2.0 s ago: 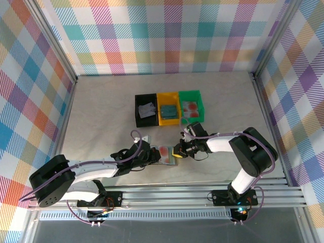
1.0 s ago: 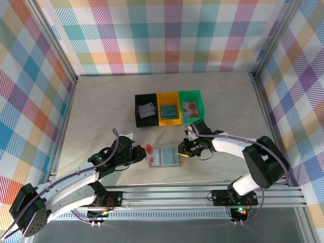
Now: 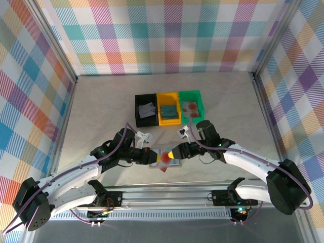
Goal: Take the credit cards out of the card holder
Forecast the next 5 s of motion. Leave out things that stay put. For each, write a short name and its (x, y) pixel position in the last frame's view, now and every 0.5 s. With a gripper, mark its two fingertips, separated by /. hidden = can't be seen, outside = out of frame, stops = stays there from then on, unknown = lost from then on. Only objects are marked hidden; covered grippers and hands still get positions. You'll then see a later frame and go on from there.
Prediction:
red and white card: (164, 161) (165, 162) (166, 162) (168, 158) (172, 151) (172, 151) (171, 153) (170, 156) (169, 158) (168, 162) (167, 165)
robot's left gripper: (160, 159)/(160, 159) (162, 159)/(162, 159) (162, 159)/(162, 159) (156, 157)/(160, 158) (157, 161)/(161, 161) (161, 157)/(165, 157) (162, 157)/(165, 157) (162, 157)/(164, 157) (164, 158)/(166, 158) (166, 158)/(167, 159) (167, 160)/(167, 160)
robot's right gripper: (169, 155)/(172, 155) (168, 158)/(170, 157) (169, 158)/(169, 158) (171, 155)/(171, 155) (176, 148)/(176, 148) (176, 148)/(176, 148) (173, 151)/(173, 151) (173, 153)/(173, 153) (172, 155)/(172, 155) (170, 158)/(170, 158) (169, 161)/(169, 161)

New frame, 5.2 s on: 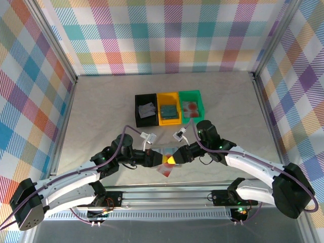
red and white card: (167, 165) (156, 145) (156, 133) (159, 131) (162, 132) (166, 138) (172, 144) (173, 145) (174, 142) (176, 140) (173, 148)
robot's left gripper: (167, 160)/(167, 160) (150, 140)/(150, 140) (152, 129)/(152, 129) (158, 130)/(158, 130) (157, 130)/(157, 130) (167, 131)/(167, 131) (171, 140)/(171, 140) (171, 141)/(171, 141) (172, 136)/(172, 136) (179, 136)/(179, 136) (177, 145)/(177, 145)
robot's right gripper: (168, 162)/(169, 162) (173, 151)/(175, 149) (165, 145)/(167, 146) (161, 137)/(163, 139) (163, 135)/(164, 135) (173, 136)/(175, 136) (180, 142)/(182, 141) (179, 144)/(182, 142) (182, 142)/(185, 140) (190, 135)/(193, 135) (185, 141)/(187, 140)

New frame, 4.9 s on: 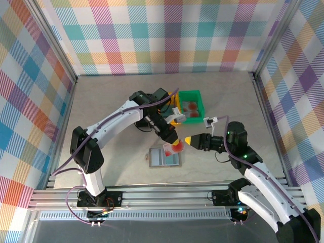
red and white card: (173, 148) (173, 150) (173, 151) (172, 152) (177, 138) (183, 120) (189, 107) (189, 105) (188, 105) (189, 105) hidden
robot's left gripper: (177, 144)/(177, 144) (176, 147)/(176, 147) (177, 147)/(177, 147) (176, 148)/(176, 148) (173, 141)/(174, 143) (148, 124)/(157, 139) (127, 121)/(144, 132) stops
robot's right gripper: (186, 139)/(188, 139) (182, 146)/(183, 144) (180, 149)/(181, 148) (179, 150)/(179, 150) (180, 148)/(180, 148) (187, 123)/(187, 123) (193, 106)/(193, 106) (192, 104)/(192, 104) (190, 104)/(190, 104) (190, 104)/(190, 104) (190, 104)/(194, 105)

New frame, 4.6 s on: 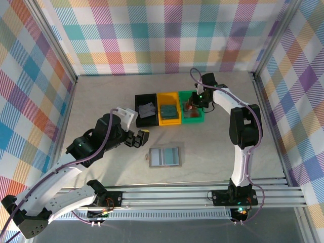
robot's left gripper: (129, 122)/(146, 131) (128, 122)/(146, 131) (125, 122)/(143, 130) (128, 140)/(145, 140) (131, 156)/(146, 151) (138, 160)/(153, 154) (149, 157)/(164, 150) (147, 157)/(160, 149) (149, 158)/(159, 150) (152, 158)/(160, 151) (151, 161)/(160, 155)
robot's right gripper: (190, 104)/(191, 105) (190, 104)/(194, 105) (192, 95)/(199, 96) (174, 120)/(180, 121) (171, 151)/(177, 151) (173, 153)/(176, 153) stops

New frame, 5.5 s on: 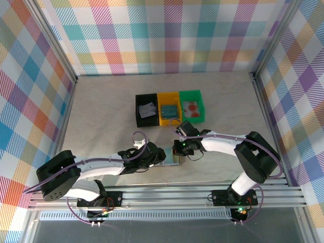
white card with grey stripe: (156, 157) hidden hidden hidden hidden hidden (163, 155) (169, 155) (173, 155) stops
robot's left gripper: (153, 159)/(163, 155) (152, 159)/(163, 156) (150, 159)/(161, 156) (151, 160)/(162, 157) (153, 160)/(164, 157) (156, 157)/(166, 154) (161, 156)/(171, 152) (168, 151)/(178, 148) (168, 149)/(177, 146) (161, 152)/(171, 150) (162, 156)/(169, 155)
robot's right gripper: (174, 153)/(174, 153) (174, 153)/(174, 153) (174, 153)/(174, 153) (174, 153)/(174, 153) (174, 153)/(174, 153) (174, 153)/(174, 153) (174, 153)/(174, 153) (182, 149)/(182, 149) (181, 150)/(181, 150) (179, 152)/(179, 152) (176, 151)/(176, 151)

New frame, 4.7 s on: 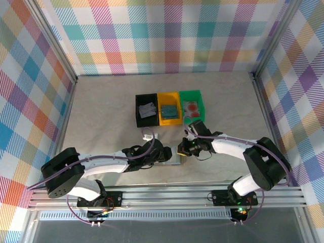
white card with grey stripe: (172, 155) (172, 155) (173, 155) (172, 155) (172, 154) (171, 154) (169, 154) (166, 153) (163, 153) (160, 153) (157, 151)
robot's left gripper: (161, 154)/(170, 152) (162, 157)/(169, 156) (165, 155)/(170, 154) (164, 156)/(169, 155) (166, 155)/(168, 155) (167, 154)/(167, 154) (165, 153)/(165, 153) (161, 152)/(162, 152) (158, 151)/(158, 151) (156, 151)/(156, 151) (152, 148)/(152, 148)

